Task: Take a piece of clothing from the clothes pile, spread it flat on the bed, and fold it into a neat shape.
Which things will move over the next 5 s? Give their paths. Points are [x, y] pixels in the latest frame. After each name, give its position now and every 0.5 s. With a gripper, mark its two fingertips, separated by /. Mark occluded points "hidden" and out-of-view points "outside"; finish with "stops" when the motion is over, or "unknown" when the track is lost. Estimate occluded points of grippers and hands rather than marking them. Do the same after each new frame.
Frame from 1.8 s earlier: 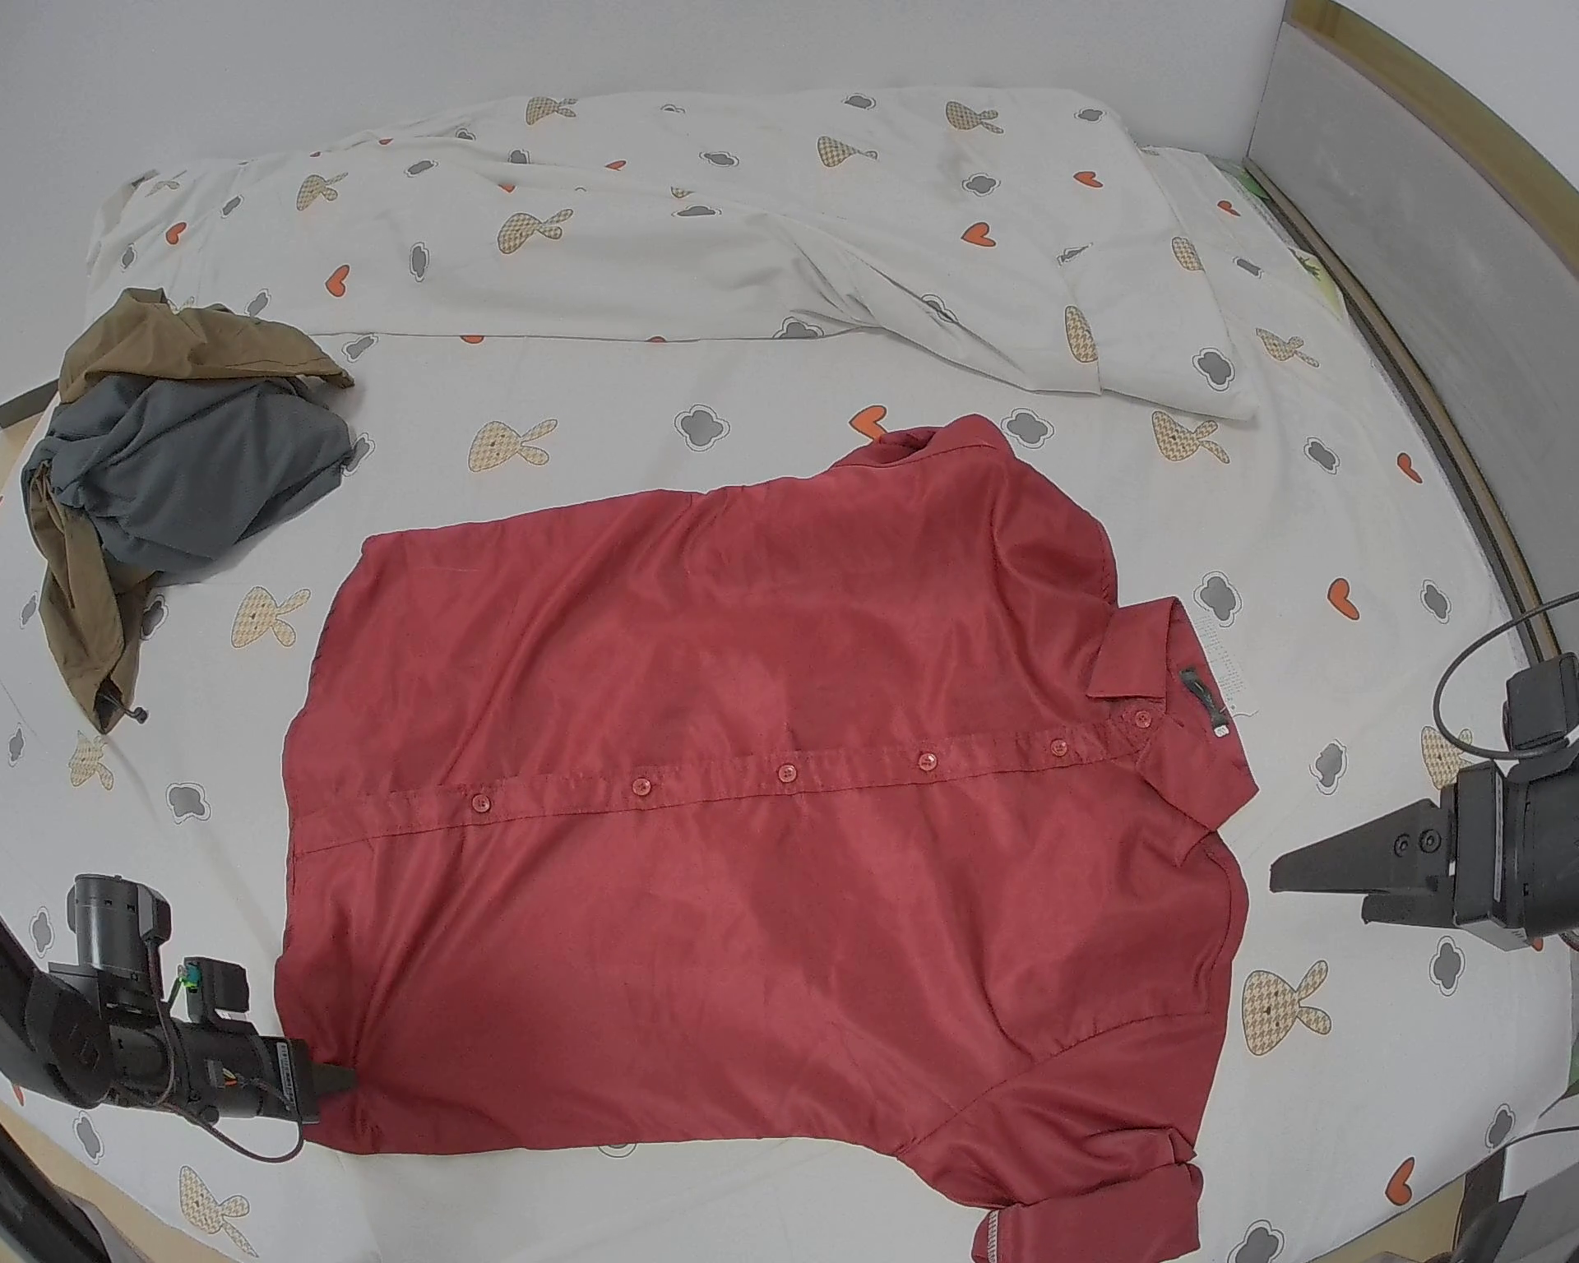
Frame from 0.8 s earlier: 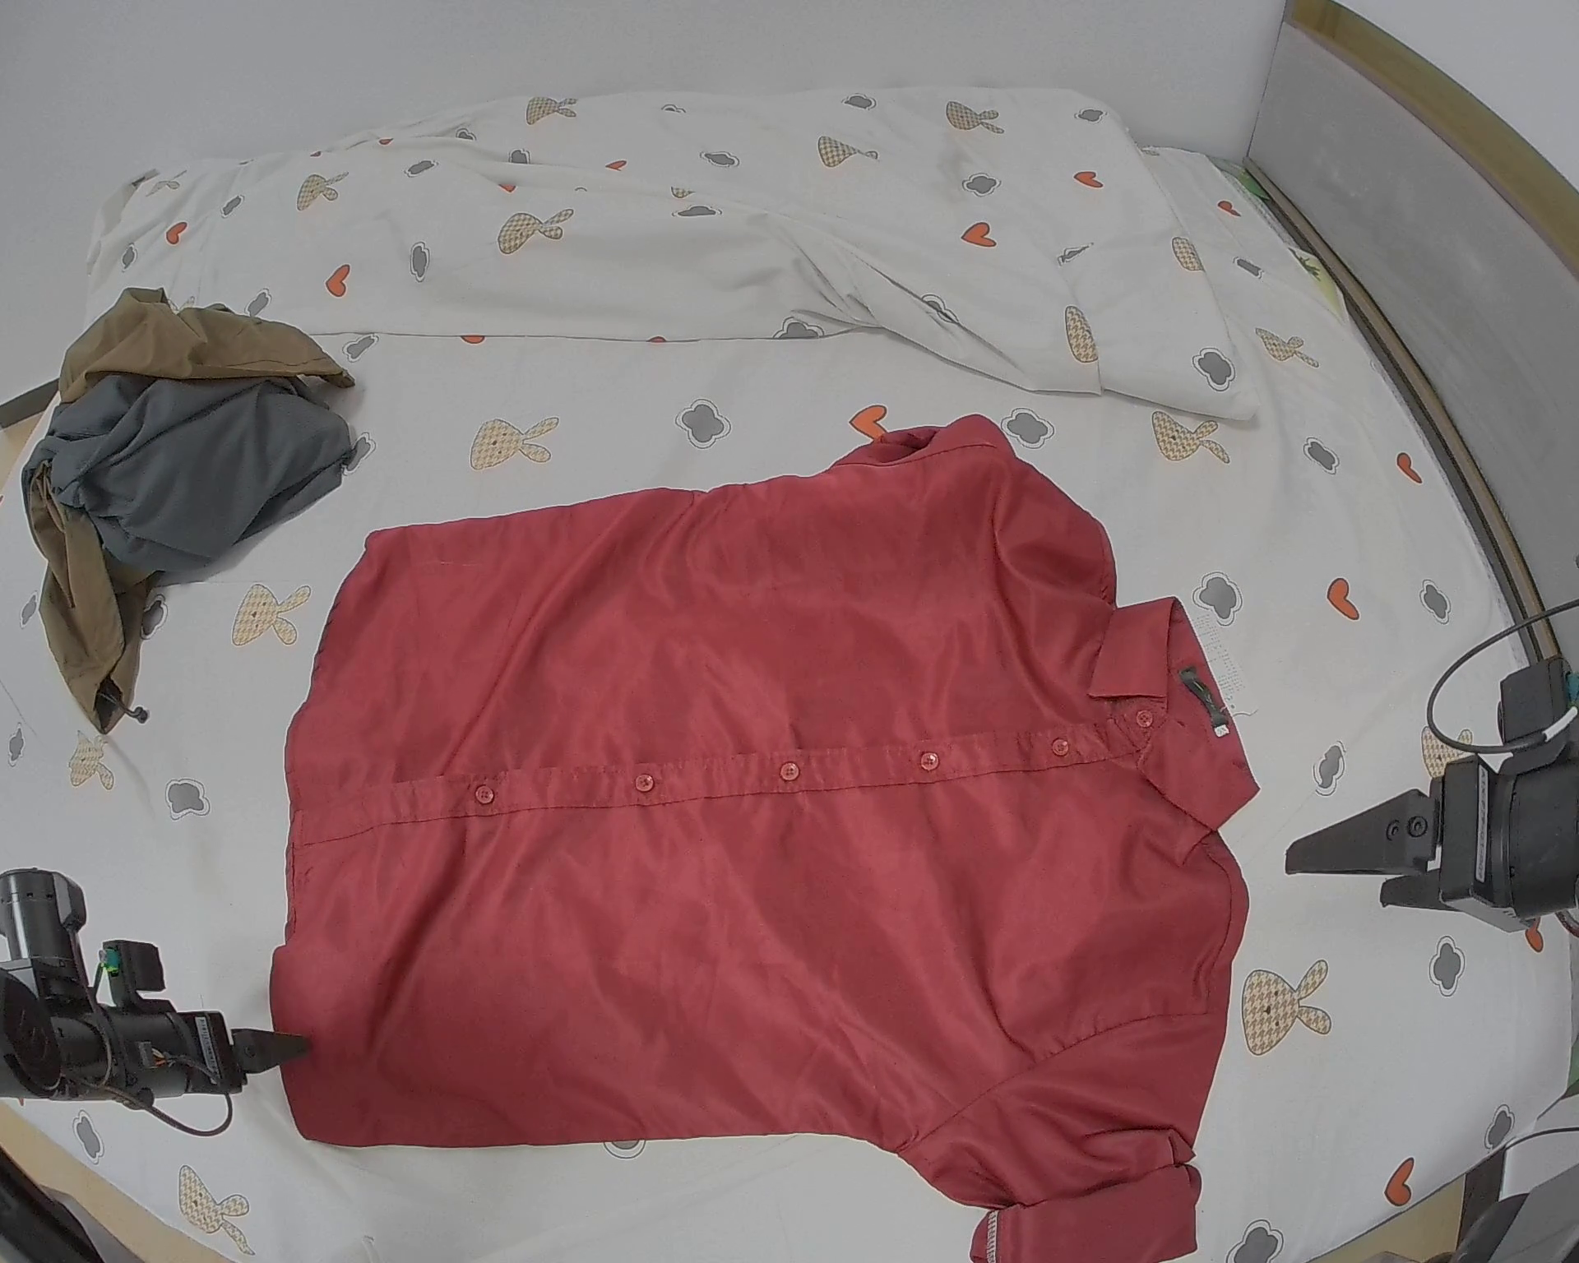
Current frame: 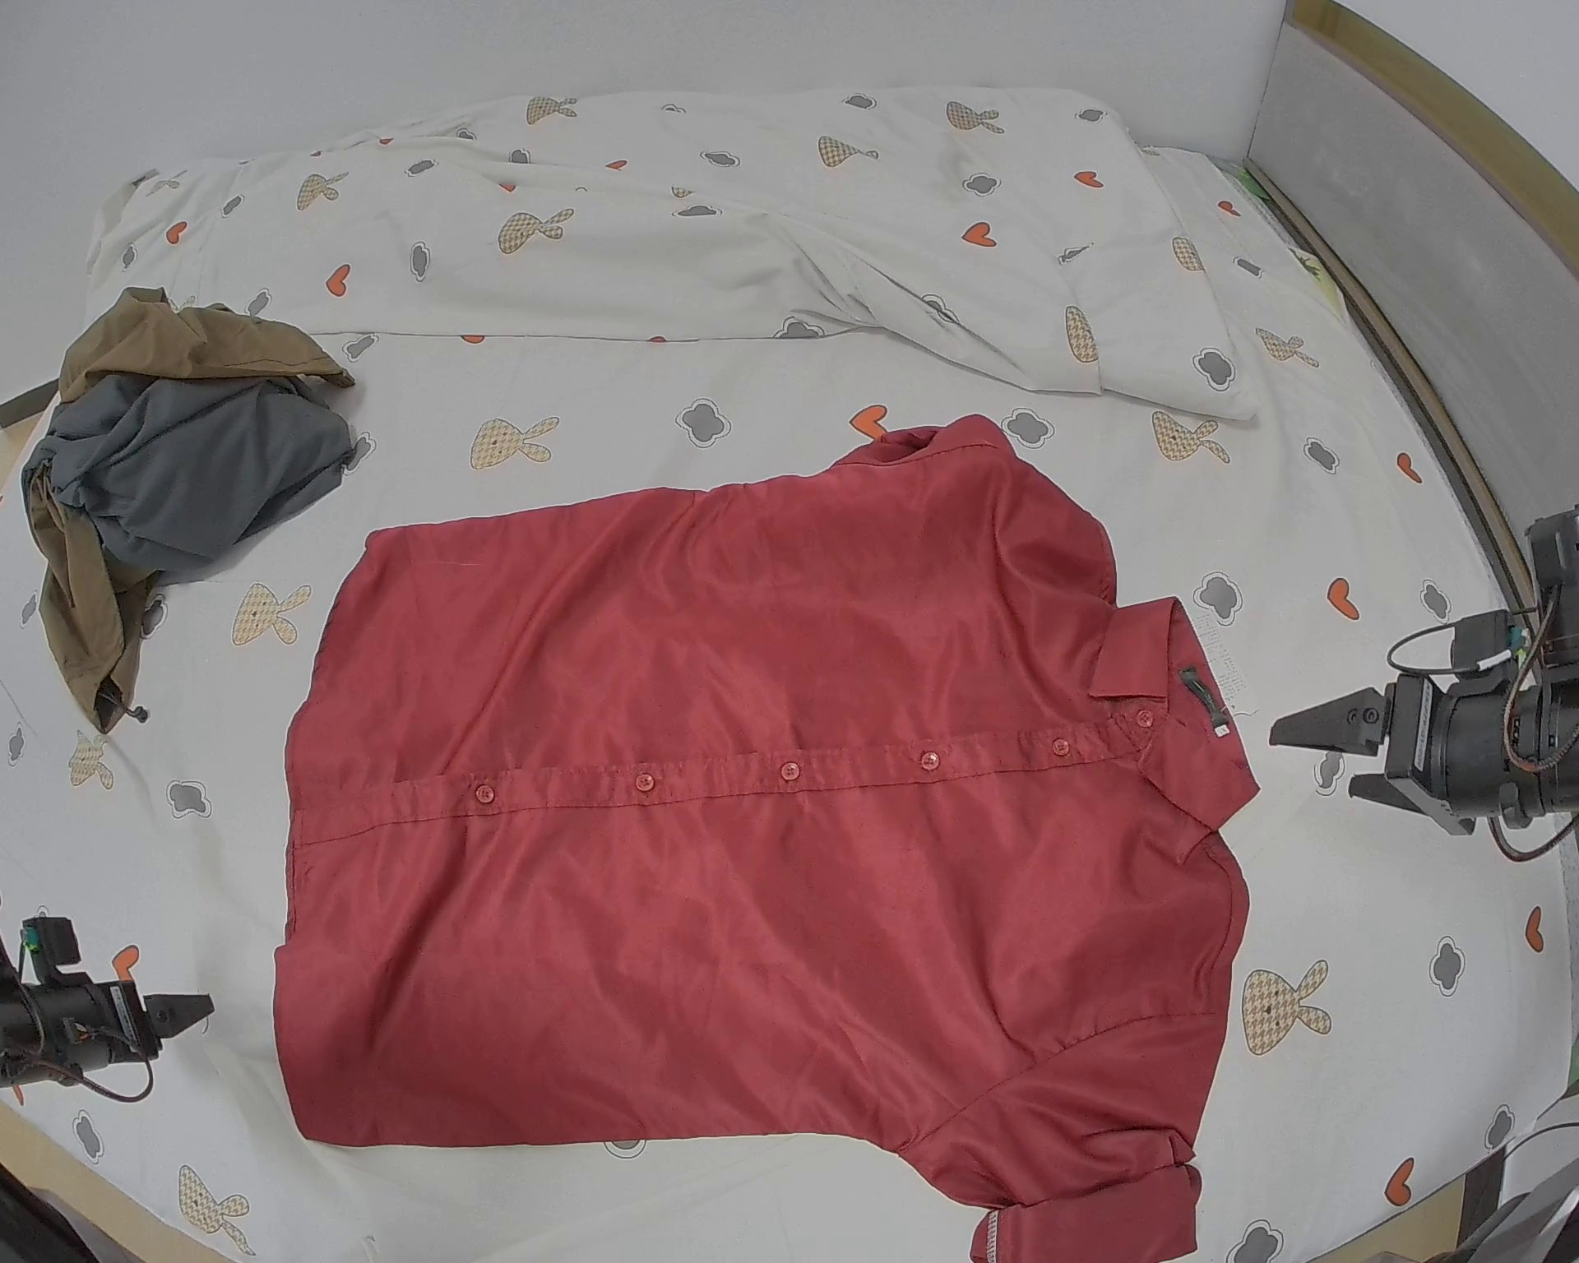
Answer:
robot's left gripper: [141, 1003]/[213, 996] [152, 783]/[218, 746] [160, 647]/[219, 586] [180, 649]/[239, 596] [189, 657]/[248, 607] [191, 661]/[251, 610] [193, 663]/[254, 613] [195, 664]/[255, 613] [198, 666]/[258, 615] [199, 668]/[260, 618] [203, 678]/[264, 628]
robot's right gripper: [1279, 732]/[1357, 788] [1189, 561]/[1260, 623] [1074, 493]/[1146, 546] [1032, 472]/[1099, 526] [1034, 465]/[1084, 546] [1052, 534]/[1083, 642] [1075, 634]/[1103, 734] [1073, 436]/[1105, 527] [1005, 463]/[1061, 541] [913, 485]/[1005, 536] [948, 504]/[974, 519]

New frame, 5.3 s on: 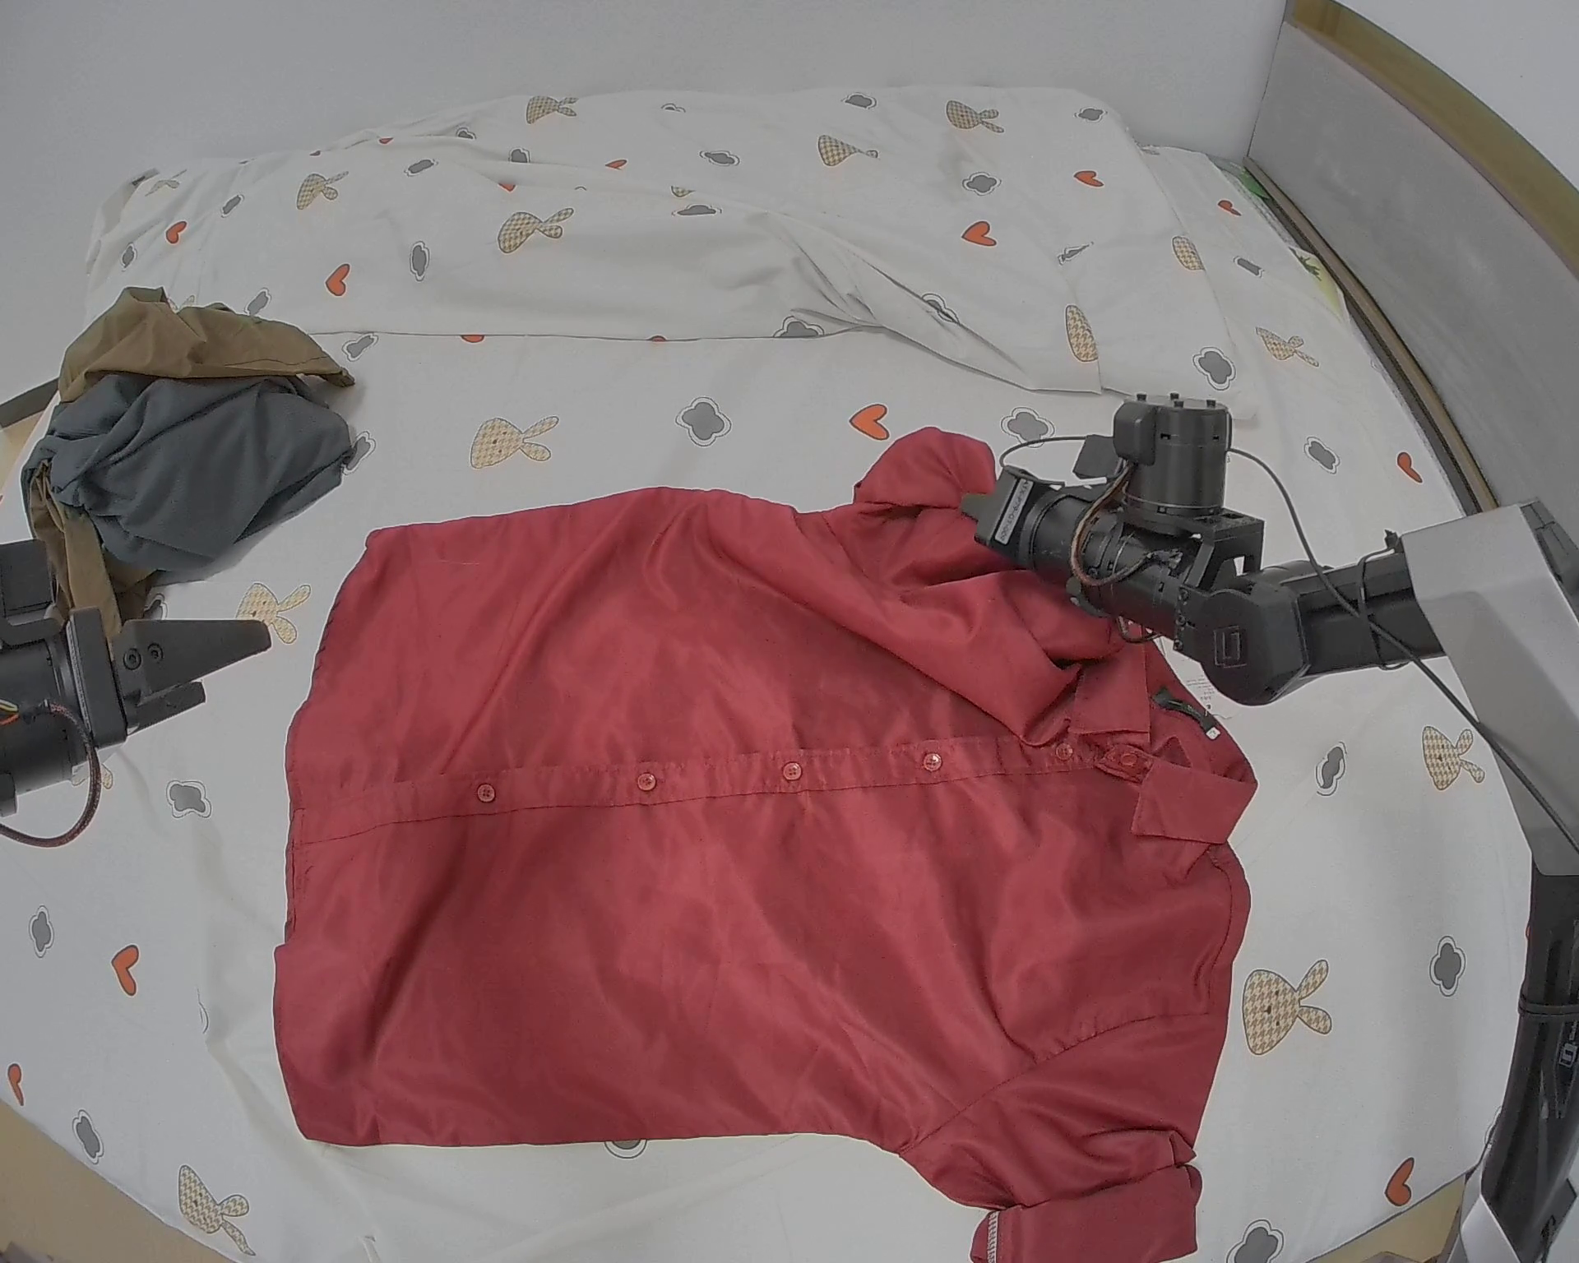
robot's left gripper: [205, 679]/[266, 630] [206, 679]/[267, 631] [212, 682]/[274, 636] [220, 689]/[282, 645] [225, 694]/[287, 650] [224, 693]/[286, 650] [235, 703]/[298, 662] stops
robot's right gripper: [970, 494]/[977, 498] [1041, 425]/[1049, 427] [986, 396]/[996, 396] [967, 371]/[982, 371] [956, 281]/[1078, 289] [1075, 409]/[1152, 441] [1193, 566]/[1239, 594] [1136, 621]/[1179, 646] [1104, 645]/[1148, 669] [1128, 674]/[1131, 675] [1237, 647]/[1240, 649]

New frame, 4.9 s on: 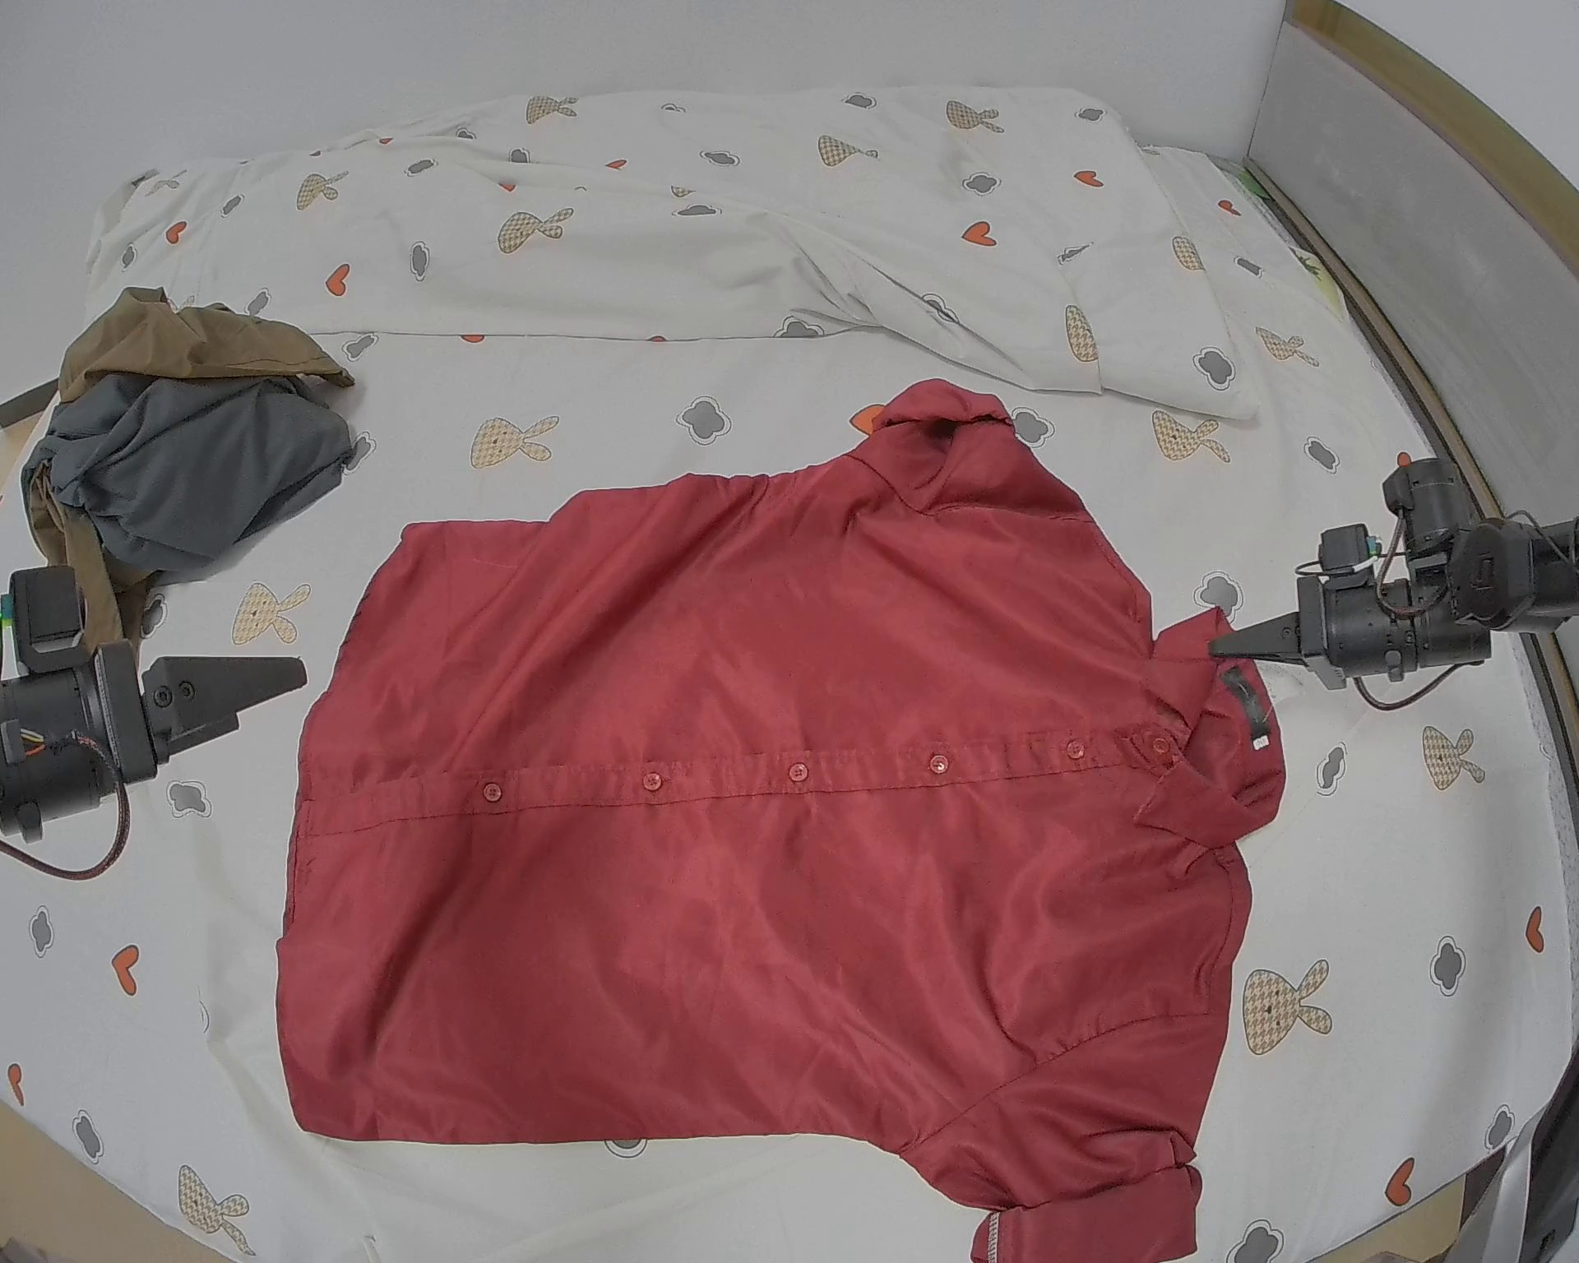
robot's left gripper: [238, 706]/[302, 666] [239, 707]/[302, 667] [242, 710]/[305, 671] [272, 687]/[341, 658] [327, 613]/[395, 590] [342, 580]/[406, 563] [370, 575]/[430, 560] [402, 604]/[449, 599] [397, 591]/[400, 590] [382, 588]/[385, 587] [347, 595]/[401, 585]
robot's right gripper: [1218, 643]/[1221, 645] [1256, 677]/[1259, 679] [1294, 639]/[1336, 664] [1363, 653]/[1398, 678] [1427, 664]/[1451, 685] [1559, 656]/[1484, 670] outside/[1505, 674] outside/[1507, 678] stops

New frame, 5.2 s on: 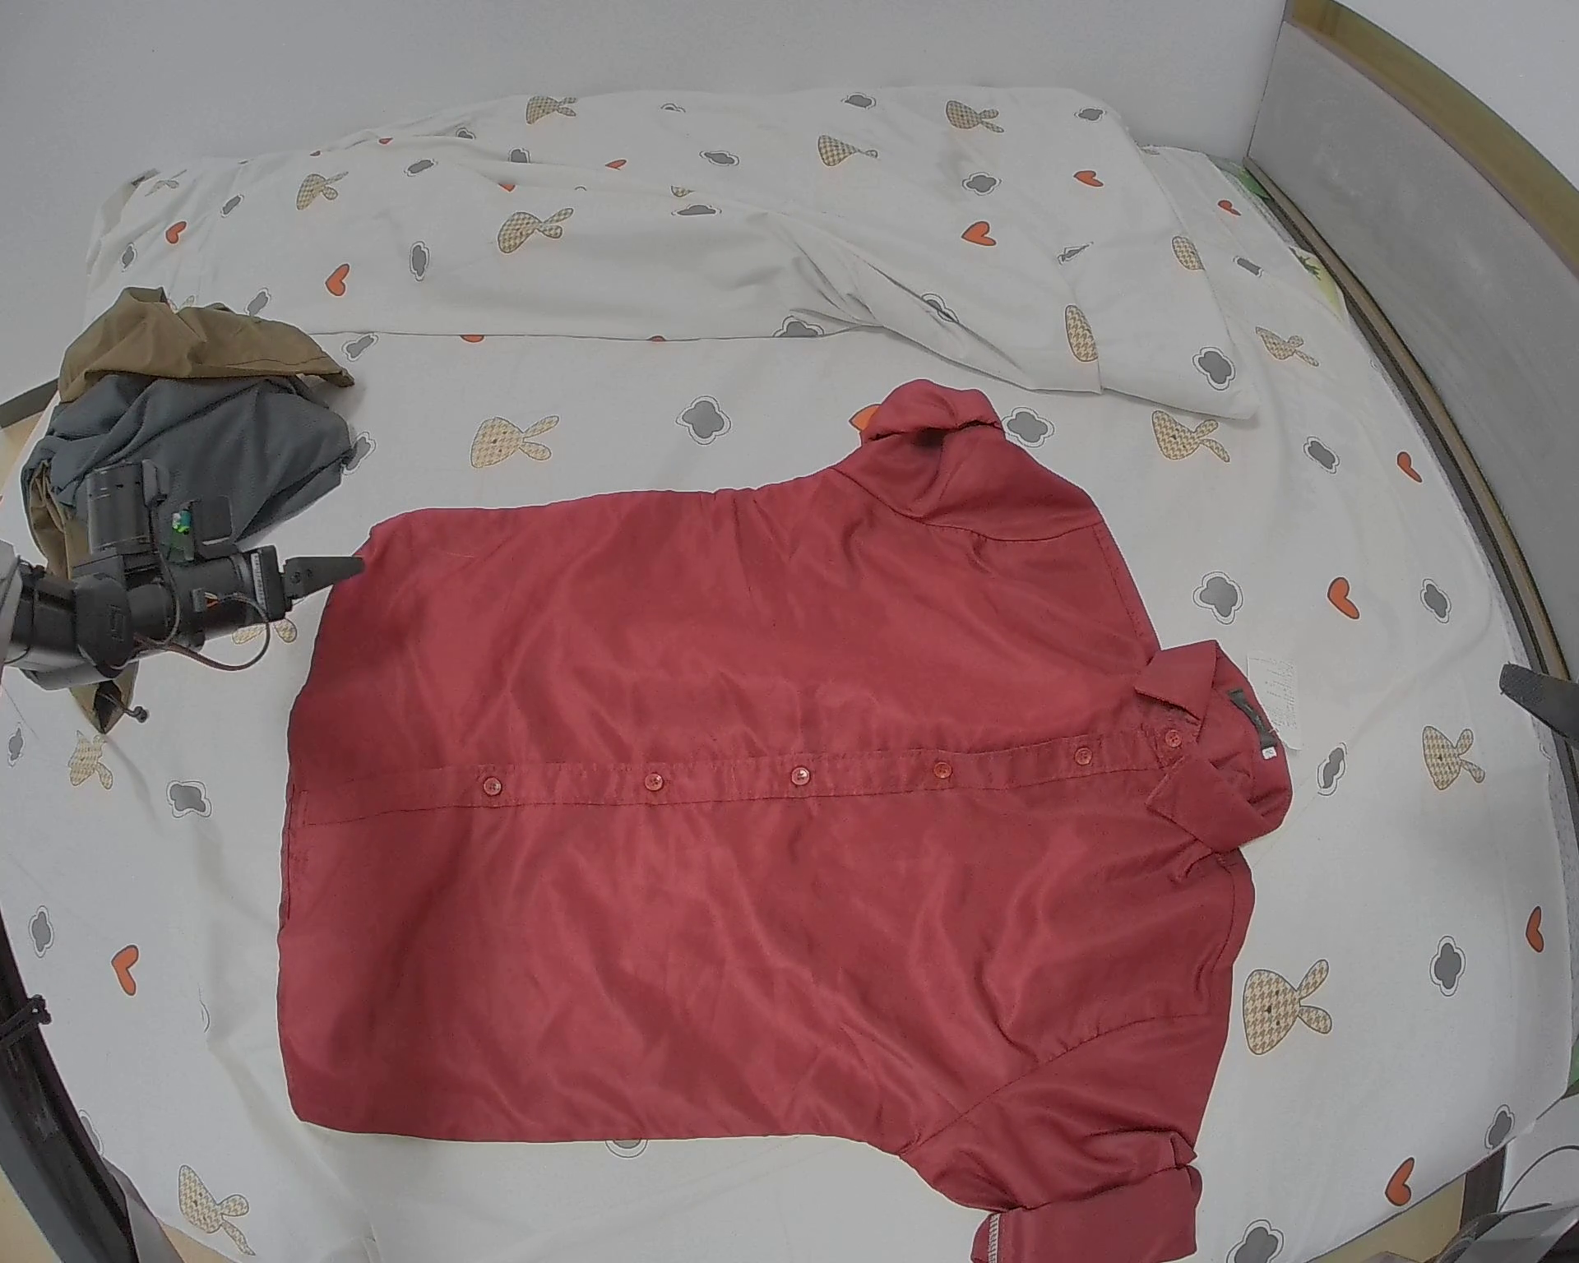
robot's left gripper: [304, 577]/[362, 564] [175, 535]/[238, 521] [132, 590]/[228, 557] [127, 663]/[244, 680] [208, 903]/[343, 1027] [311, 1033]/[413, 1167] [349, 1059]/[439, 1187] [386, 1058]/[472, 1179] [370, 1014]/[454, 1136] [354, 965]/[445, 1081] [322, 951]/[420, 1070]
robot's right gripper: outside/[1502, 687] outside/[1508, 675] outside/[1519, 613] [1283, 667]/[1348, 692] [1025, 1211]/[1153, 1058] outside/[1176, 1145] outside/[1184, 1139] outside/[1186, 1138] outside/[1179, 1146] stops

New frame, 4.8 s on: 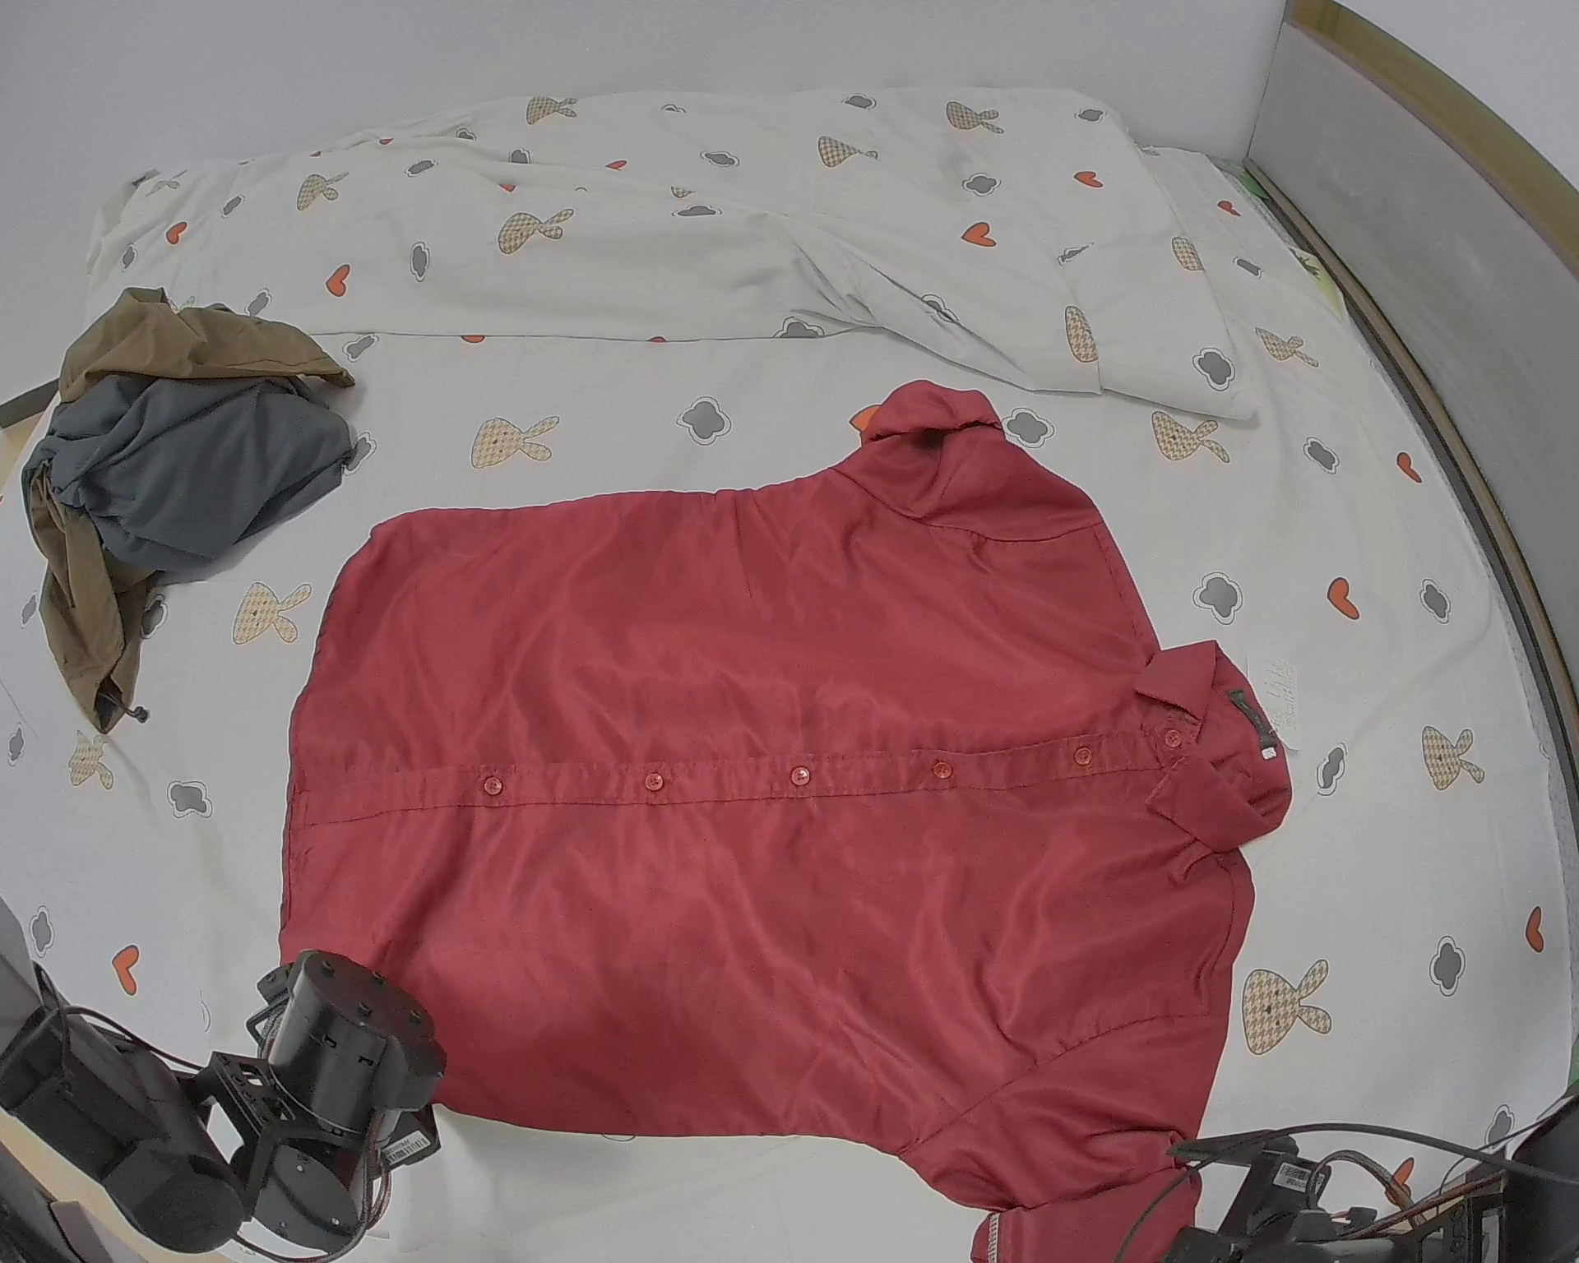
robot's left gripper: [328, 964]/[423, 1082] [329, 936]/[430, 1052] [316, 908]/[422, 1025] [279, 891]/[394, 1011] [326, 943]/[430, 1056] [381, 1011]/[385, 1016] [358, 987]/[363, 992] [358, 994]/[363, 999] stops
robot's right gripper: outside/[1178, 1147] outside/[1175, 1149] outside/[1174, 1150] outside/[1172, 1151] outside/[1169, 1152] outside/[1172, 1151] outside/[1173, 1163] outside/[1160, 1210] outside/[1149, 1176] [1106, 1246]/[1194, 1116] [1121, 1192]/[1223, 1062]

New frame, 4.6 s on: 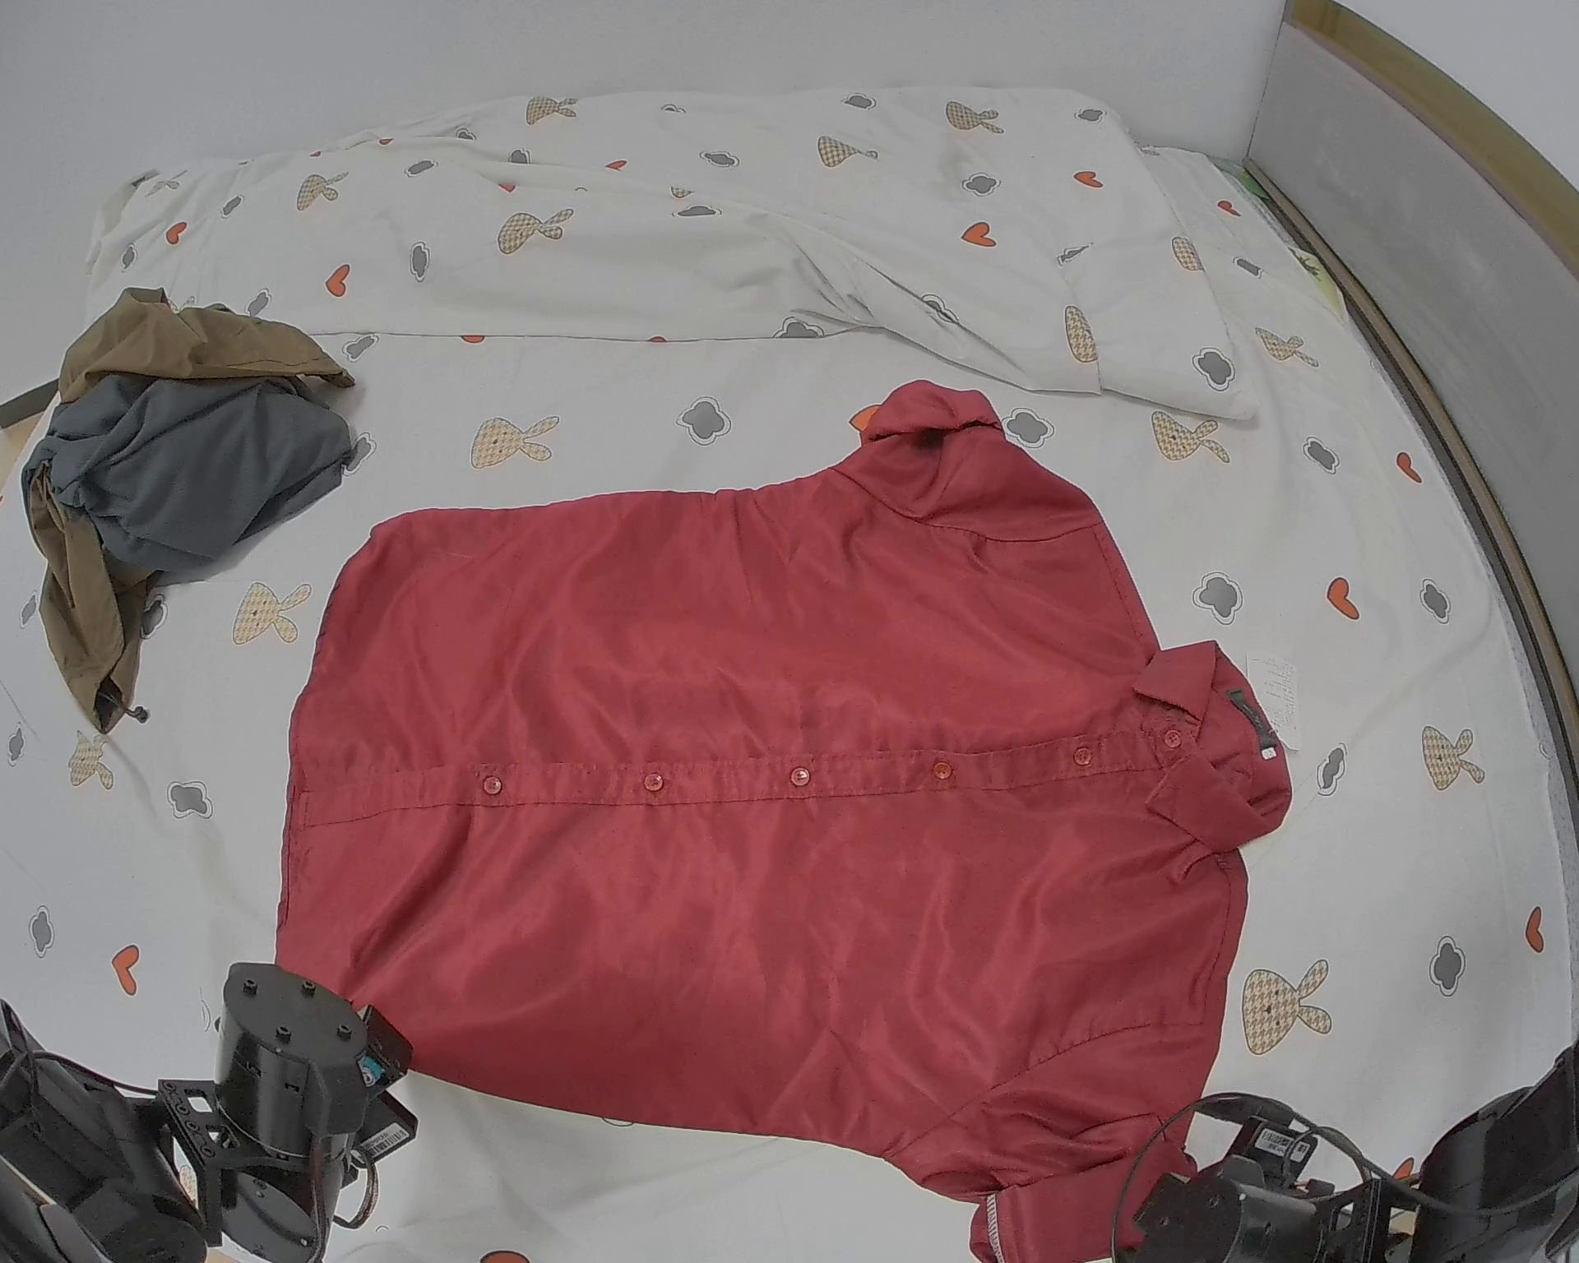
red button-up shirt: [785, 804] [785, 802] [785, 801] [784, 794] [783, 770] [782, 747] [784, 732] [784, 718] [782, 705] stops
robot's left gripper: [351, 1000]/[356, 1005] [351, 1001]/[356, 1006] [348, 1000]/[353, 1005] [343, 999]/[348, 1004] [342, 996]/[347, 1001] [339, 922]/[344, 927] [371, 877]/[376, 881] [376, 839]/[381, 842] [386, 831]/[397, 839] [319, 764]/[432, 833] [204, 761]/[320, 819]
robot's right gripper: [1113, 1234]/[1203, 1104] [1129, 1177]/[1232, 1047] [1104, 1208]/[1199, 1080] [1150, 1154]/[1156, 1146] [1183, 1092]/[1191, 1083] [1211, 957]/[1219, 948] [1199, 895]/[1207, 887] [1162, 824]/[1170, 817] [1144, 799]/[1153, 792] [1078, 782]/[1202, 699] [1127, 849]/[1249, 758]

